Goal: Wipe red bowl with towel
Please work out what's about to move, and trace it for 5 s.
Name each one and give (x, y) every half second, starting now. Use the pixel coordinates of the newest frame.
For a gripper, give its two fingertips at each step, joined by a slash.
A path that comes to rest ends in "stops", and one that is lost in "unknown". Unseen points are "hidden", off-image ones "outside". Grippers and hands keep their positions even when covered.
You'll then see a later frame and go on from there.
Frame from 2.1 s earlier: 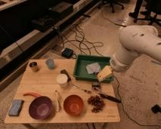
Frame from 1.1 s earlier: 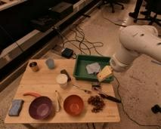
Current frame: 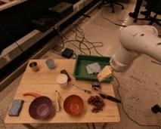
robot's right gripper: (100, 79)/(119, 73) (103, 77)/(121, 72) (117, 67)/(134, 64) (123, 63)/(138, 60) (123, 63)/(138, 60) (119, 58)/(133, 56) (111, 56)/(124, 54) (100, 58)/(112, 54) (95, 61)/(105, 57) (88, 64)/(98, 59) (85, 66)/(95, 61)

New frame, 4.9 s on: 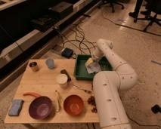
light blue towel: (94, 68) (94, 68) (94, 68) (92, 68) (91, 64) (90, 59) (88, 58) (84, 64) (82, 66) (75, 75) (69, 84)
robot's right gripper: (86, 65)/(95, 61) (85, 66)/(96, 61) (87, 69)/(97, 64) (89, 70)/(96, 66) (92, 66)/(93, 65) (93, 57)/(94, 56) (88, 58)/(88, 58) (84, 63)/(84, 63) (83, 64)/(83, 64) (76, 72)/(76, 71) (68, 82)/(68, 82)

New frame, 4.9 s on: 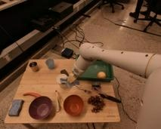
light blue towel: (69, 83) (69, 91) (71, 98) (71, 104) (72, 104) (72, 106) (73, 108) (74, 109) (76, 108) (78, 104) (76, 101)
robot's right gripper: (69, 81)/(69, 80) (67, 90)/(68, 89) (70, 96)/(71, 95) (71, 101)/(71, 101) (70, 101)/(71, 101) (72, 104)/(72, 103) (72, 105)/(72, 104) (73, 107)/(73, 106) (76, 106)/(77, 106) (79, 102)/(80, 101) (76, 98)/(77, 97)

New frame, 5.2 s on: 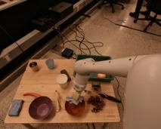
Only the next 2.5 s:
light blue towel: (75, 100) (70, 100) (64, 106) (69, 114) (74, 116) (78, 114)
red bowl: (75, 106) (75, 106) (75, 106) (75, 107) (74, 108) (73, 108)
robot's right gripper: (75, 97)/(75, 97) (69, 98)/(70, 97) (64, 103)/(65, 102) (69, 111)/(70, 110) (73, 115)/(74, 114) (79, 111)/(80, 110)

